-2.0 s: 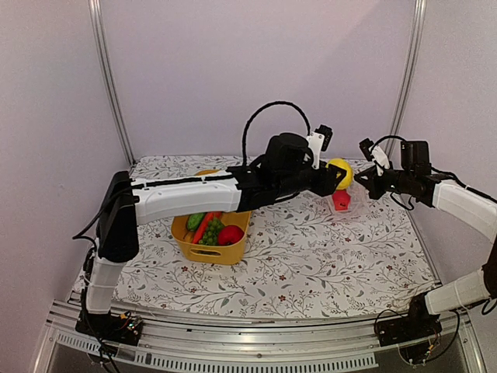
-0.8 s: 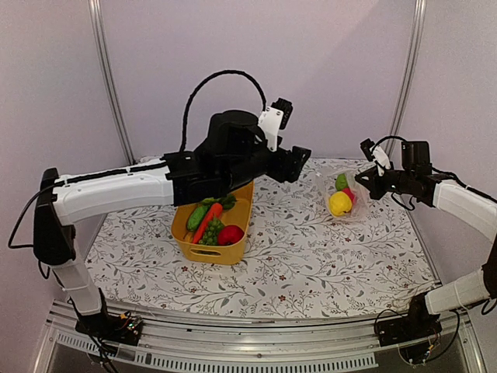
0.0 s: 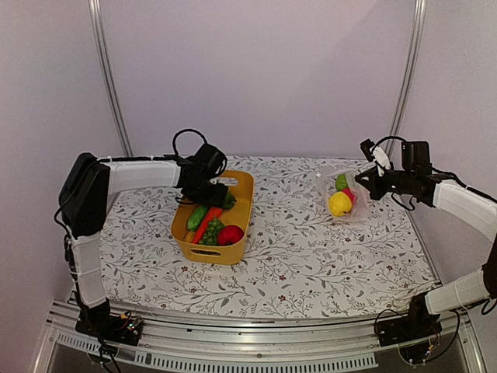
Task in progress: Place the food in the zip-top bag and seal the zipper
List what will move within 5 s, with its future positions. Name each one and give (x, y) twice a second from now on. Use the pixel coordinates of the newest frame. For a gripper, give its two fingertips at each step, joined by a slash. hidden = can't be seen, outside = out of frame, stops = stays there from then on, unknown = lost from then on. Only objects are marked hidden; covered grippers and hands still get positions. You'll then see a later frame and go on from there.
light green pear: hidden (210, 197) (211, 195) (254, 173) (313, 173) (349, 184) (346, 189) (340, 205) (341, 210) stops
robot's left gripper: (203, 197)/(222, 201) (201, 193)/(222, 197) (205, 190)/(220, 193) (231, 160)/(248, 164) (303, 162)/(318, 170) (338, 175)/(351, 183) (334, 180)/(347, 188) (318, 176)/(345, 187) (310, 174)/(331, 180) (313, 210)/(327, 210) (320, 198)/(324, 198)

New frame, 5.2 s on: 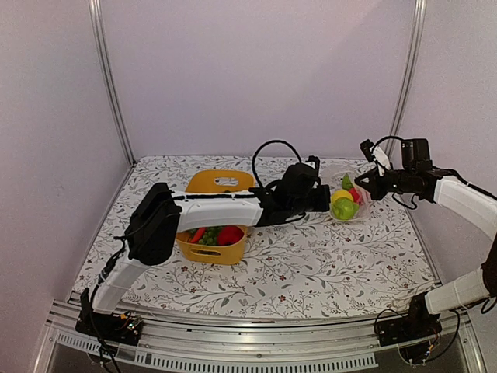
clear zip-top bag: (345, 194) (348, 188) (350, 197) (357, 194) (349, 196) (349, 201) stops
yellow lemon: (342, 200) (326, 208) (338, 213) (356, 206) (348, 207) stops
light green pear: (344, 209) (345, 214) (357, 219) (373, 210) (365, 215) stops
green fruit: (347, 183) hidden (331, 210) (360, 196) (352, 198) (351, 198) (350, 199) (349, 200) (349, 200) (350, 199) (352, 197)
pinkish red apple: (353, 195) hidden (346, 223) (375, 203) hidden (370, 208) stops
orange carrot with green leaves: (215, 215) (215, 215) (215, 215) (215, 215) (215, 215) (215, 215) (215, 215) (215, 215) (215, 215) (216, 216) (218, 205)
robot's left gripper: (327, 194)/(328, 194) (347, 152)/(347, 151) (343, 162)/(355, 162) (283, 191)/(306, 203) (201, 181)/(224, 188) (207, 195)/(224, 199) (209, 203)/(224, 209) (209, 203)/(224, 209) (213, 207)/(225, 214) (217, 210)/(226, 214) (220, 199)/(229, 202)
robot's right gripper: (357, 180)/(357, 180) (378, 148)/(378, 148) (382, 148)/(382, 148) (366, 178)/(366, 178) (352, 175)/(352, 175) (352, 180)/(352, 180) (352, 181)/(352, 181) (351, 182)/(351, 182) (351, 183)/(351, 183) (352, 183)/(352, 183) (358, 183)/(358, 183)

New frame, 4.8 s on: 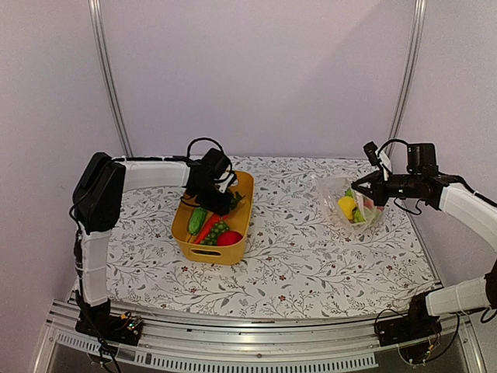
clear zip-top bag: (348, 203) (351, 205) (342, 209) (336, 212) (330, 220) (332, 218) (332, 212) (332, 214) (332, 213) (332, 215) (332, 218)
yellow lemon: (346, 207) (347, 211) (334, 223) (323, 231) (309, 237) (314, 235) (317, 237) (315, 238) hidden hidden hidden
light green pear: (361, 216) (364, 219) (356, 227) (346, 234) (335, 241) (338, 240) stops
green fruit: (351, 197) (351, 199) (336, 212) (323, 222) (306, 228) (309, 227) hidden hidden hidden hidden hidden
pinkish red apple: (369, 207) (367, 208) (356, 219) (346, 227) (330, 235) hidden hidden hidden hidden hidden hidden
orange carrot with green leaves: (217, 216) (227, 184) (269, 149) (320, 120) (352, 141) (331, 187) (314, 217) (312, 217) hidden hidden hidden
robot's left gripper: (220, 209)/(228, 213) (223, 172)/(231, 176) (261, 136)/(271, 142) (315, 119)/(324, 130) (344, 142)/(353, 155) (331, 159)/(346, 180) (328, 155)/(346, 185) (336, 209)/(343, 239) (340, 223)/(342, 234) (339, 222)/(340, 222) (340, 219)/(340, 220)
robot's right gripper: (353, 185)/(353, 185) (362, 186)/(362, 186) (354, 182)/(354, 182) (348, 174)/(348, 174) (347, 171)/(347, 171) (346, 170)/(346, 170) (345, 169)/(345, 169) (346, 171)/(346, 171) (345, 175)/(345, 175) (344, 184)/(346, 179) (342, 190)/(345, 182)

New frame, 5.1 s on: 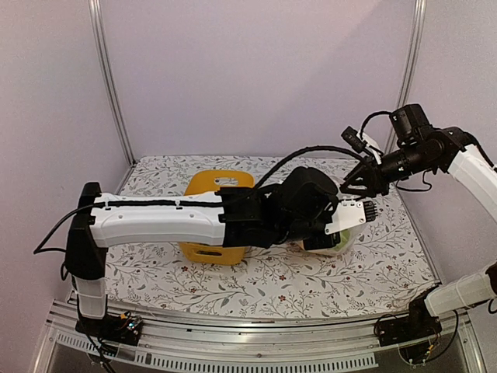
clear zip-top bag: (332, 218) (346, 193) (349, 186) (344, 195) (340, 202) (336, 206) stops
yellow lemon: hidden (332, 212) (339, 204) (344, 201) (341, 205) (337, 209) (333, 214) stops
light green pear: (338, 238) (348, 217) (356, 205) (358, 207) (355, 213) (351, 217) (347, 220) stops
green fruit: hidden hidden (352, 186) (350, 190) (346, 195) (342, 199) (339, 202) stops
pinkish red apple: hidden hidden (372, 194) (371, 198) (369, 203) (367, 206) (363, 207) stops
orange carrot with green leaves: hidden (328, 190) (331, 189) (331, 191) (325, 196) (321, 201) stops
robot's left gripper: (340, 219)/(340, 219) (339, 196)/(347, 222) (275, 132)/(307, 155) (230, 168)/(257, 178) (204, 181)/(226, 187) (207, 197)/(222, 201) (209, 209)/(222, 213) (198, 204)/(215, 209) (195, 208)/(211, 214) (196, 209)/(210, 215) (199, 211)/(210, 215)
robot's right gripper: (341, 190)/(344, 183) (347, 161)/(347, 161) (361, 130)/(361, 130) (347, 183)/(347, 183) (340, 189)/(340, 189) (341, 184)/(341, 184) (339, 189)/(339, 189) stops

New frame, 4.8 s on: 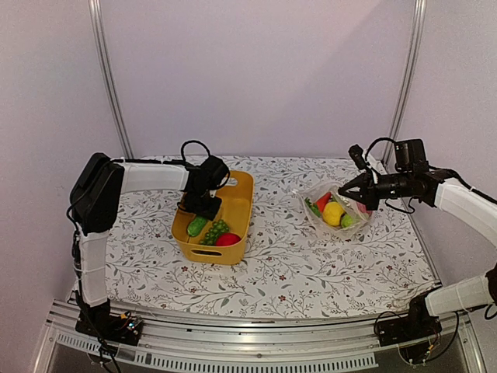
clear zip-top bag: (334, 207) (334, 207) (334, 207) (334, 207) (336, 209) (334, 222) (333, 229) (333, 229) (332, 230) (334, 231) (338, 230)
yellow lemon: (333, 214) (333, 214) (333, 214) (333, 214) (331, 220) (318, 245) (315, 252) (314, 251) (313, 251) hidden hidden
light green pear: (347, 221) (347, 221) (347, 221) (347, 221) (348, 226) (341, 246) (340, 250) (339, 250) (339, 250) (337, 251) hidden
pinkish red apple: (363, 207) (363, 207) (363, 207) (363, 207) (347, 215) (340, 234) stops
orange carrot with green leaves: (319, 204) (319, 204) (319, 204) (319, 204) (317, 210) (306, 235) (304, 242) (304, 241) (303, 241) (301, 244) hidden
green cucumber: (200, 221) (200, 221) (199, 219) (208, 182) (251, 181) (276, 187) (331, 187) (329, 216) (326, 245) (326, 249) hidden
robot's left gripper: (198, 211)/(211, 216) (199, 211)/(210, 215) (198, 211)/(207, 215) (207, 174)/(216, 176) (259, 169)/(268, 177) (279, 166)/(285, 180) (347, 168)/(351, 184) (362, 189)/(366, 204) (359, 186)/(367, 215) (367, 213)/(370, 249) (347, 247)/(352, 280)
robot's right gripper: (340, 191)/(340, 191) (340, 191)/(340, 191) (340, 192)/(340, 192) (340, 192)/(340, 192) (344, 181)/(344, 181) (346, 184)/(346, 184) (343, 187)/(343, 187) (344, 187)/(344, 187) (344, 189)/(344, 189) (347, 191)/(347, 191) (350, 194)/(350, 194)

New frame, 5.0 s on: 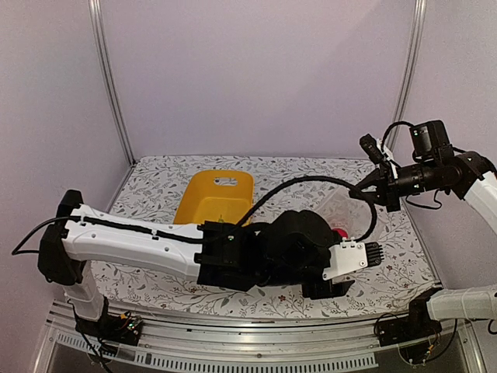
clear zip-top bag: (338, 230) (338, 229) (336, 189) (325, 213) (328, 214) (329, 217) stops
pinkish red apple: (338, 236) hidden hidden hidden hidden (333, 211) stops
robot's left gripper: (347, 248)/(352, 281) (349, 243)/(349, 249) (340, 190)/(340, 191) (335, 220)/(335, 222) (305, 209)/(312, 230) (241, 194)/(256, 211) (205, 191)/(218, 195) (211, 192)/(221, 192) (214, 208)/(224, 207) (217, 213)/(225, 212) (220, 219)/(223, 218)
robot's right gripper: (350, 194)/(350, 194) (349, 192)/(349, 192) (348, 151)/(348, 151) (339, 188)/(339, 188) (339, 191)/(339, 191) (340, 192)/(340, 192) (343, 194)/(343, 194) stops

